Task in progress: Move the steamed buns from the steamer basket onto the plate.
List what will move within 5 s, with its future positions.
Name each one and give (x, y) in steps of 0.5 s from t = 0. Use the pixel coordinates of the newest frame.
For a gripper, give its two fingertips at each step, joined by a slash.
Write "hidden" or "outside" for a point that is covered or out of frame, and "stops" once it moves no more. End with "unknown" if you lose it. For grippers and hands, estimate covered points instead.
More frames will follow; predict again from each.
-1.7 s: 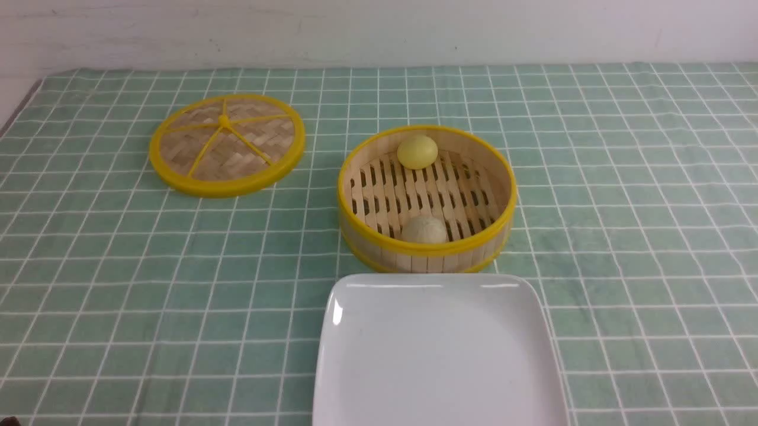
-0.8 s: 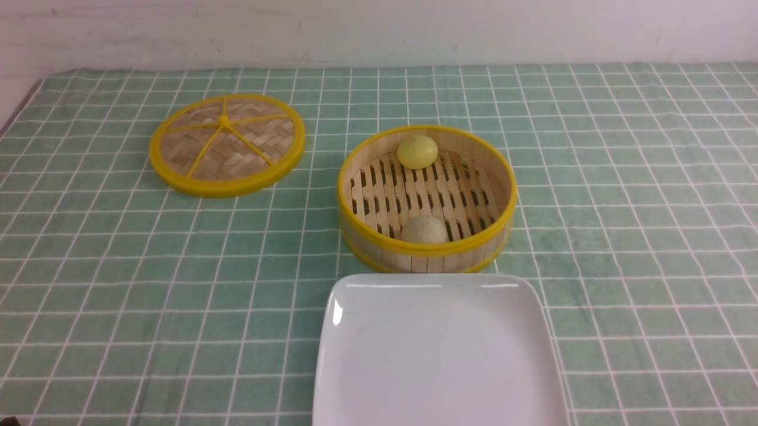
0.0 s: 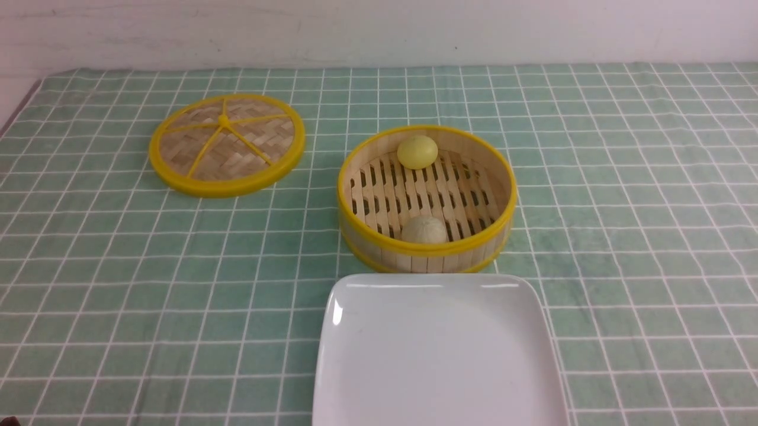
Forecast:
robot's left gripper: outside outside outside outside outside/(9, 405) outside outside (131, 296)/(160, 293) (188, 290)/(215, 292) (195, 245)/(222, 249) (219, 197)/(244, 201)
robot's right gripper: outside outside outside outside outside outside outside (628, 14)/(640, 6) (487, 99)/(504, 83) (437, 133)/(450, 117) (425, 134)/(440, 118)

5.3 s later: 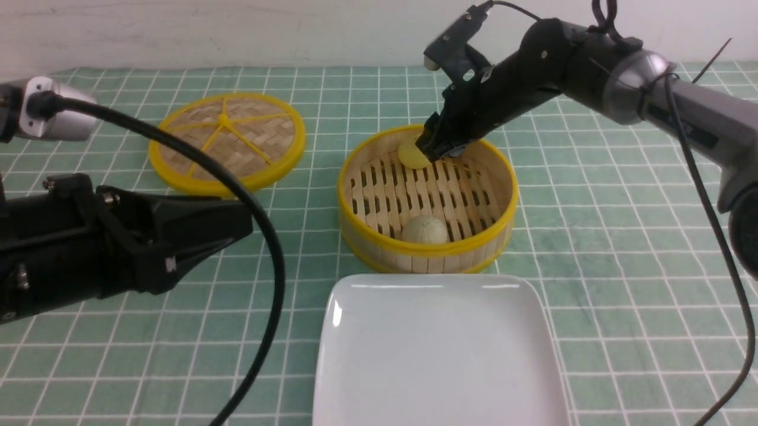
yellow steamed bun: (417, 151) (417, 151) (415, 153) (416, 134) (444, 67) (497, 129) (529, 258) (530, 317) (506, 321) (516, 343) (515, 343)
robot's left gripper: (219, 210)/(245, 217) (220, 213)/(245, 221) (219, 216)/(244, 224) (213, 210)/(240, 218) (203, 200)/(231, 209) (199, 180)/(227, 187) (199, 179)/(227, 187) (220, 197)/(246, 204) (220, 196)/(246, 203) (220, 197)/(246, 204) (223, 133)/(247, 139)
robot's right gripper: (420, 147)/(436, 132) (411, 144)/(427, 130) (406, 155)/(421, 142) (413, 143)/(414, 142) (454, 30)/(455, 29) (502, 93)/(503, 92) (522, 257)/(523, 257) (509, 311)/(509, 310) (490, 310)/(491, 309) (474, 287)/(496, 254) (595, 138)/(627, 92)

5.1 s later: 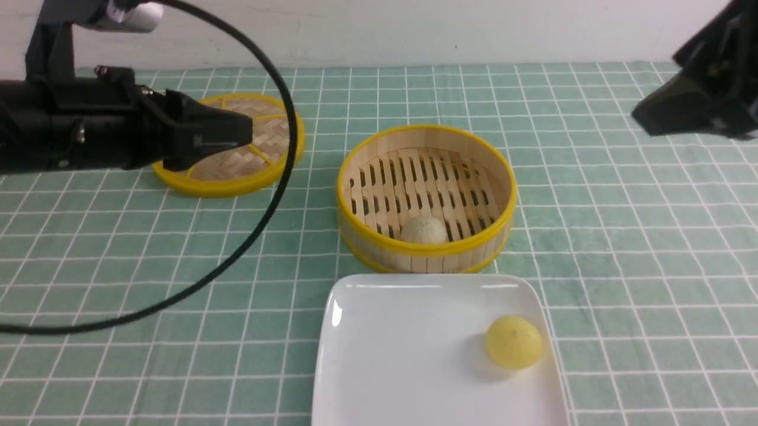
off-white steamed bun: (424, 233) (424, 233) (424, 233) (425, 233) (426, 231) (417, 223) (409, 214) (357, 215) (327, 234) (375, 307) (374, 314)
robot's left gripper: (227, 124)/(250, 130) (334, 161)/(351, 170) (397, 145)/(421, 162) (407, 197)/(433, 211) (436, 207)/(464, 224) (416, 220)/(435, 237) (427, 199)/(429, 201) (358, 73)/(360, 74) (341, 228)/(343, 230) (392, 285)/(394, 287) (390, 298)/(392, 300)
robot's right gripper: (641, 120)/(680, 71) (720, 130)/outside (694, 188)/(734, 140) (690, 190)/(729, 142) (685, 192)/(724, 145) (685, 192)/(724, 145) (686, 192)/(724, 145) (687, 191)/(721, 147) (681, 192)/(714, 149) (669, 194)/(700, 152) (668, 195)/(698, 152)

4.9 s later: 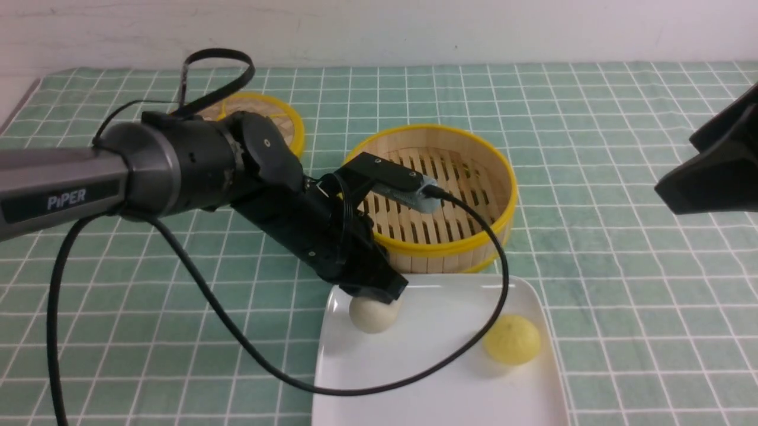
off-white steamed bun: (374, 310) (374, 330) (382, 333) (390, 334) stops
robot's left gripper: (391, 292)/(393, 294) (385, 312)/(397, 320) (390, 237)/(424, 257) outside outside outside outside outside outside outside outside
robot's right gripper: (668, 195)/(698, 152) (668, 195)/(698, 152) (668, 195)/(698, 151) outside outside outside outside outside outside outside outside

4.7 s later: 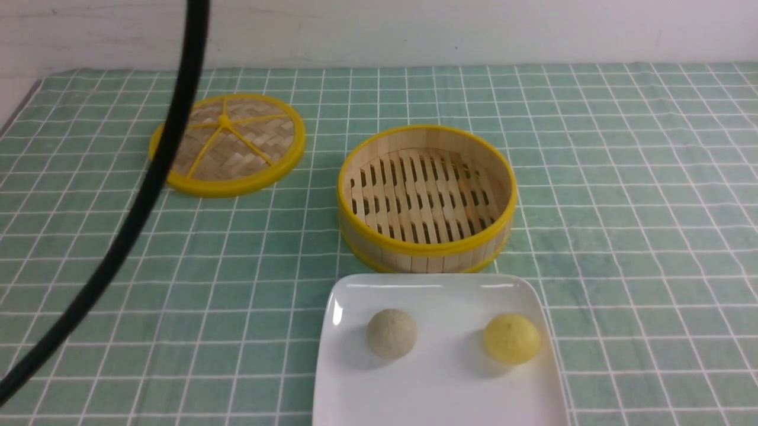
robot's left gripper: outside (25, 62)/(88, 75) outside/(53, 349) outside/(48, 400) outside outside outside outside stops

